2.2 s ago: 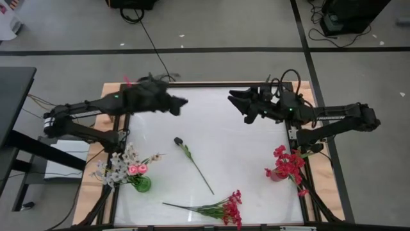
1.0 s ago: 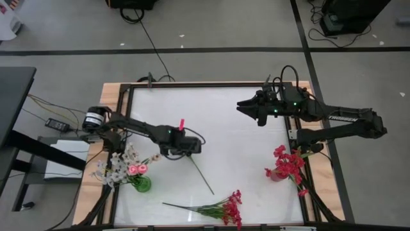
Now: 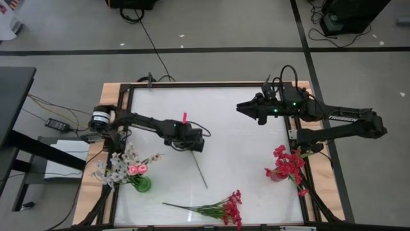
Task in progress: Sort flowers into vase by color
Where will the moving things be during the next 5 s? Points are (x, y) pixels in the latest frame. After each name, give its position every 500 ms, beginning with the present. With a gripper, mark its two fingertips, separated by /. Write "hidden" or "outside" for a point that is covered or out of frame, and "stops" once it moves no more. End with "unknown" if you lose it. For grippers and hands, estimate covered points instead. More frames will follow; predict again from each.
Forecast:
black rose with green stem: (192, 153) (193, 153) (193, 153) (194, 153) (204, 140) (213, 126) (221, 116) (222, 116) (229, 111) (248, 106) (269, 102)
robot's left gripper: (187, 145)/(191, 146) (194, 149)/(198, 149) (193, 152)/(196, 152) (193, 152)/(193, 152) (199, 139)/(199, 139) (212, 119)/(212, 119) (219, 120)/(219, 120) (220, 121)/(220, 121) (217, 114)/(218, 119) (200, 98)/(202, 108) (201, 99)/(203, 108)
robot's right gripper: (237, 108)/(237, 105) (237, 108)/(237, 105) (237, 110)/(237, 107) (237, 109)/(237, 106) (236, 109)/(236, 106) (231, 112)/(231, 109) (225, 114)/(225, 109) (219, 118)/(219, 114) (224, 115)/(224, 114) (245, 110)/(245, 109) (264, 105)/(264, 104)

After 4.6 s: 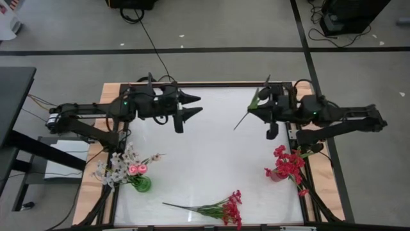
black rose with green stem: (252, 105) (273, 101) (293, 105) (306, 126) (300, 132) (300, 134) (299, 137) (300, 142) (297, 144) (295, 141) (286, 136)
pink glass vase: (279, 174) (279, 174) (279, 174) (279, 174) (279, 174) (278, 175) (277, 178) (276, 172) (273, 169) (269, 164) (268, 162)
spreading red flower sprig: (288, 167) (288, 167) (288, 167) (288, 167) (288, 167) (287, 167) (287, 166) (284, 156) (281, 151) (277, 145) (274, 143)
black rose with green stem: (302, 158) (302, 158) (302, 158) (302, 158) (302, 158) (302, 159) (302, 163) (303, 161) (300, 160) (294, 159) (290, 157)
robot's right gripper: (248, 109)/(248, 108) (268, 102)/(268, 102) (290, 107)/(290, 106) (303, 130)/(303, 129) (300, 136)/(299, 136) (298, 141)/(297, 140) (297, 144)/(297, 143) (305, 154)/(305, 153) (299, 155)/(299, 155) (294, 153)/(292, 151) (283, 145)/(281, 143)

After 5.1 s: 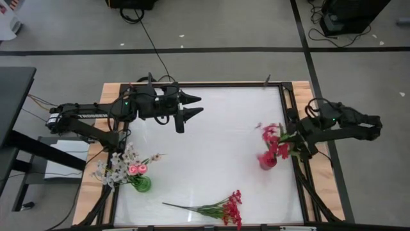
black rose with green stem: (284, 135) (282, 133) (281, 135) (282, 136) (282, 138) (284, 140) (285, 143) (286, 143) (286, 143) (286, 144) (287, 150)
pink glass vase: (268, 162) (259, 150) (261, 152) (265, 157) (266, 157) (266, 157) (266, 157) (266, 157) (266, 157) (266, 158) (268, 163)
black rose with green stem: (290, 157) (282, 146) (282, 149) (285, 152) (285, 153) (285, 154) (286, 155) (286, 155) (286, 155) (286, 155) (287, 161)
robot's right gripper: (279, 142)/(278, 141) (276, 140)/(276, 139) (279, 145)/(278, 144) (278, 143)/(276, 140) (282, 148)/(278, 144) (289, 141)/(284, 133) (291, 109)/(292, 102) (277, 122)/(279, 119) (265, 130)/(266, 130) (260, 144)/(260, 144) (263, 156)/(263, 156)

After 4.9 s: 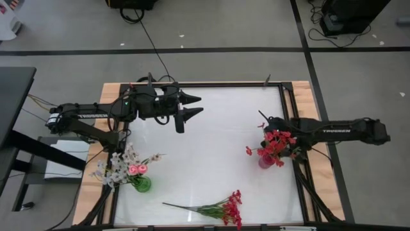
black rose with green stem: (287, 147) (289, 160) stops
pink glass vase: (267, 160) (270, 172) (272, 175) stops
spreading red flower sprig: (274, 147) (278, 158) (280, 162) stops
black rose with green stem: (287, 158) (289, 171) (290, 176) stops
robot's left gripper: (201, 99)/(203, 109) (201, 99)/(203, 109) (201, 99)/(203, 109) (201, 99)/(203, 108) (202, 99)/(203, 108) (198, 122)/(198, 131) (212, 151)/(210, 159) (215, 153)/(214, 161) (201, 176)/(199, 182) (207, 191)/(205, 197) (209, 199)/(206, 206)
robot's right gripper: (262, 154)/(262, 154) (266, 166)/(267, 166) (254, 151)/(255, 150) (242, 129)/(242, 128) (236, 118)/(236, 118) (226, 107)/(225, 105) (225, 105)/(225, 103) (227, 103)/(227, 102) stops

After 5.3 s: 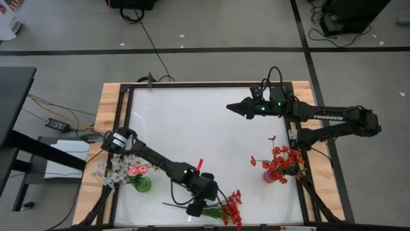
red flower bunch with green stem: (213, 209) (213, 209) (213, 209) (214, 209) (215, 206) (219, 178) (219, 129) (221, 97) (227, 91) (233, 86) (239, 82)
robot's left gripper: (209, 200)/(207, 206) (207, 203)/(204, 210) (206, 206)/(204, 212) (205, 205)/(204, 209) (204, 206)/(204, 206) (206, 178)/(206, 178) (210, 135)/(210, 135) (219, 96)/(219, 96) (230, 76)/(230, 77) (230, 91)/(230, 92) (233, 101)/(233, 102)
robot's right gripper: (227, 106)/(227, 105) (226, 108)/(227, 107) (226, 108)/(227, 107) (227, 107)/(227, 106) (227, 107)/(227, 106) (228, 99)/(228, 99) (239, 79)/(237, 79) (260, 64)/(260, 64) (250, 88)/(250, 83) (238, 93)/(238, 86) (231, 98)/(228, 92)

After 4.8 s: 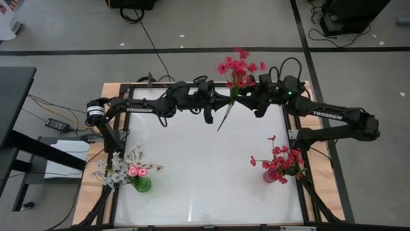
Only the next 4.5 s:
red flower bunch with green stem: (236, 82) (243, 82) (249, 82) (264, 92) (282, 105) (295, 114) (307, 123) (313, 129) (311, 129) (304, 133)
robot's left gripper: (233, 100)/(233, 100) (232, 100)/(232, 102) (225, 96)/(225, 103) (193, 86)/(193, 95) stops
robot's right gripper: (234, 96)/(232, 89) (227, 95)/(227, 95) (235, 90)/(235, 89) (252, 102)/(253, 101) (273, 116)/(273, 115) (285, 126)/(285, 125) (301, 137)/(300, 136) (299, 142)/(299, 142) (299, 142)/(298, 142) (292, 146)/(292, 146)

